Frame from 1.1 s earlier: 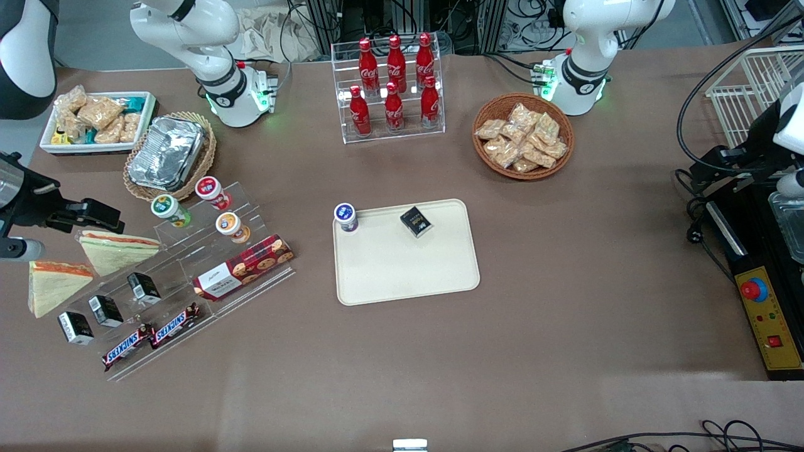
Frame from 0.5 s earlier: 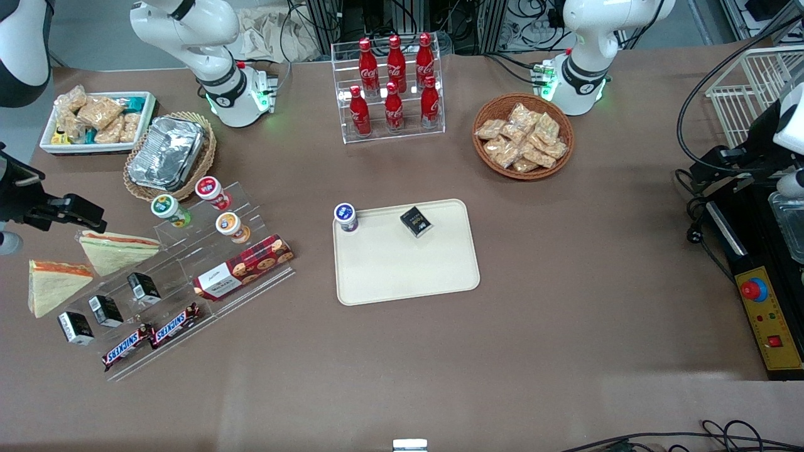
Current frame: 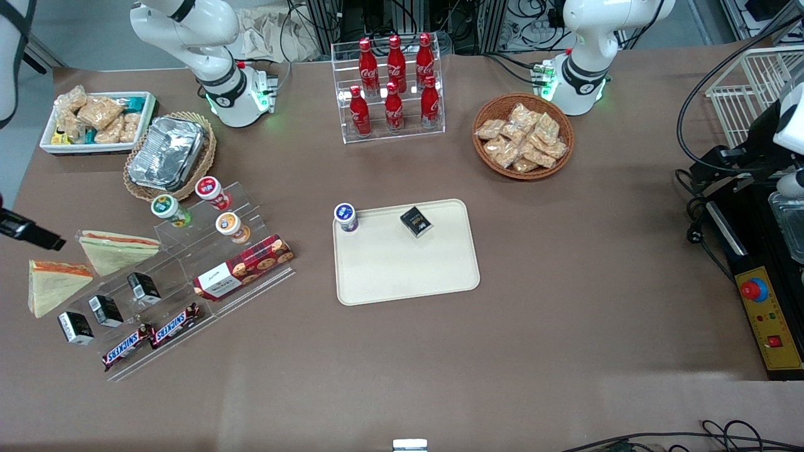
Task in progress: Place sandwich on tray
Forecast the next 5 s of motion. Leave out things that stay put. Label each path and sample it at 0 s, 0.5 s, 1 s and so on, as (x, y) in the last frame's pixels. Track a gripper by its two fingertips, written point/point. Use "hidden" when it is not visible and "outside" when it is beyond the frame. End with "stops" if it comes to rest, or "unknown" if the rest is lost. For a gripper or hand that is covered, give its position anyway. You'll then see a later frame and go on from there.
wrapped triangular sandwich: (57, 286) (57, 286) (57, 286) (57, 286) (57, 286) (54, 289) (44, 301) (79, 298) (216, 275) (353, 252) (400, 251)
gripper: (18, 226)/(59, 246) outside/(9, 272) (2, 250)/(7, 287) (22, 258)/(25, 293) (48, 266)/(48, 299) (56, 275)/(58, 295) (29, 294)/(35, 303) (70, 289)/(81, 290) (194, 274)/(205, 271) (330, 242)/(337, 237) (391, 248)/(394, 242)

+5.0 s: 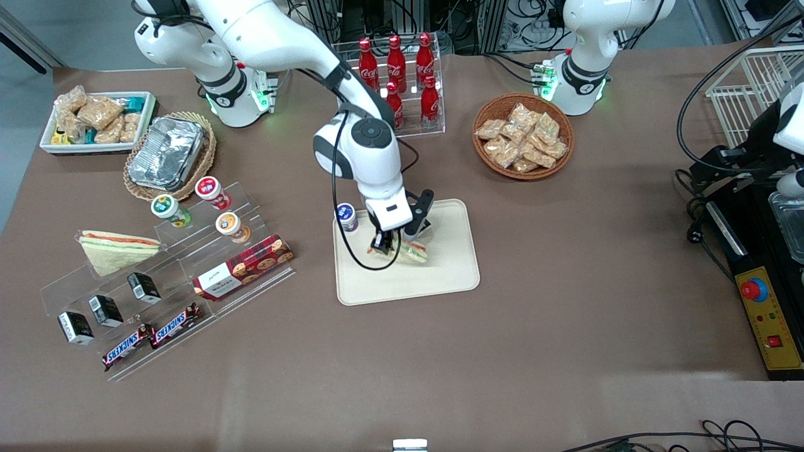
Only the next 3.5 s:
wrapped triangular sandwich: (403, 251) (403, 279) stops
gripper: (391, 250)/(394, 244) (394, 282)/(395, 276) (399, 287)/(401, 276) (404, 290)/(408, 262) (368, 278)/(379, 245) (188, 304)/(225, 271) (91, 270)/(133, 245) (41, 205)/(88, 196)

